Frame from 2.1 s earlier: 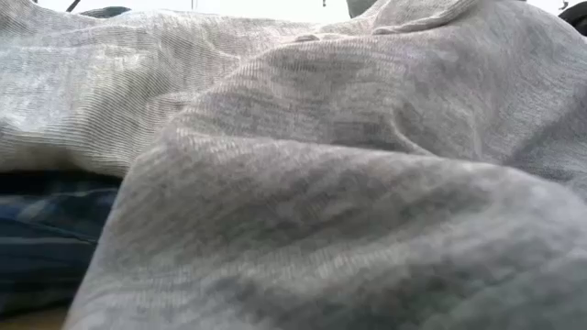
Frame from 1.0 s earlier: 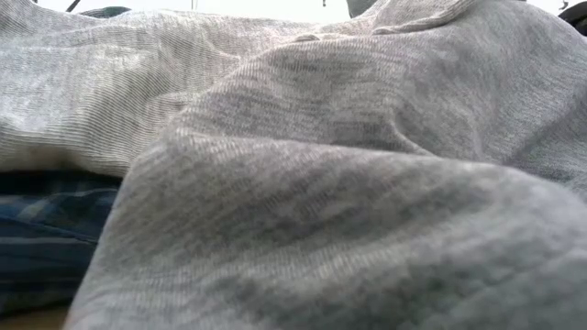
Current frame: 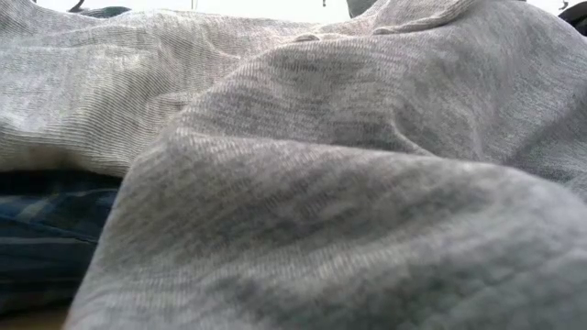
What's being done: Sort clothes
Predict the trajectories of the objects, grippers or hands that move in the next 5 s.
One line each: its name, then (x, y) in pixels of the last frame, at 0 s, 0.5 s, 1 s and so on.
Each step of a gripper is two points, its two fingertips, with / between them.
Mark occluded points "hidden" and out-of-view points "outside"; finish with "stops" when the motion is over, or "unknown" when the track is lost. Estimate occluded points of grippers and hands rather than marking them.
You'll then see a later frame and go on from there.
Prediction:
blue-grey garment: (106, 16) (106, 16) (106, 16) (106, 16) (106, 16) (106, 16) (106, 16) (111, 16) (126, 13) (136, 8) (225, 8)

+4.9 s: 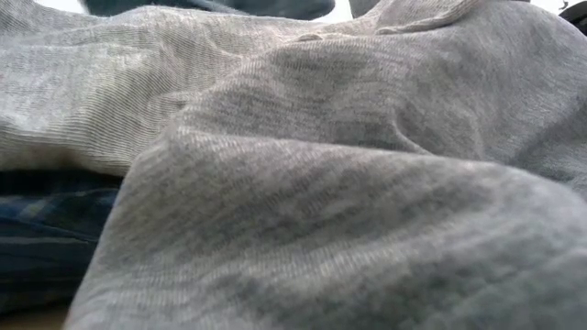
blue-grey garment: (211, 7) (280, 11) (313, 12) hidden hidden hidden hidden hidden hidden hidden hidden

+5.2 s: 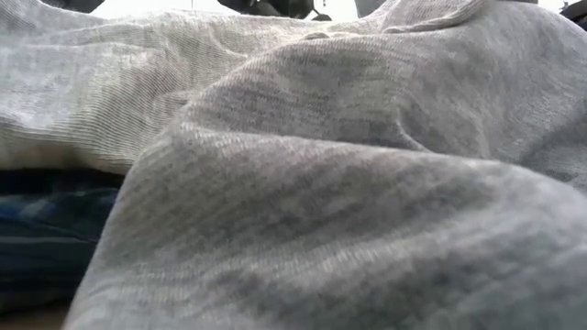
right gripper: outside outside (277, 25)/(295, 20) (260, 18)/(271, 14) outside outside outside outside outside outside outside

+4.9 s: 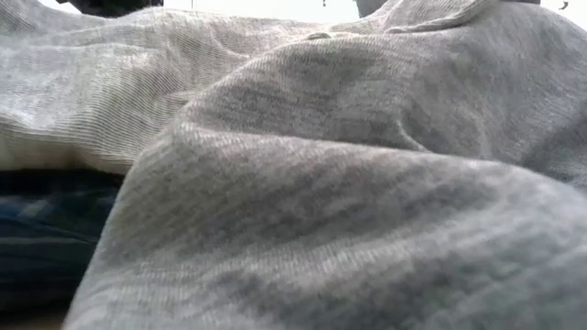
turquoise garment: hidden hidden hidden hidden hidden hidden hidden (194, 13) (271, 9) (336, 11) hidden
left gripper: outside outside outside outside (119, 26)/(116, 17) (106, 20)/(103, 10) (100, 20)/(103, 11) (96, 13)/(99, 3) (115, 17)/(108, 2) (123, 21)/(119, 6) (126, 22)/(122, 8)

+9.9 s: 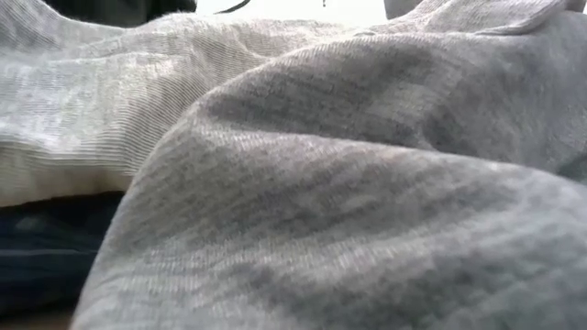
right gripper: outside outside (298, 26)/(320, 18) outside outside (277, 15)/(304, 9) outside outside outside outside outside

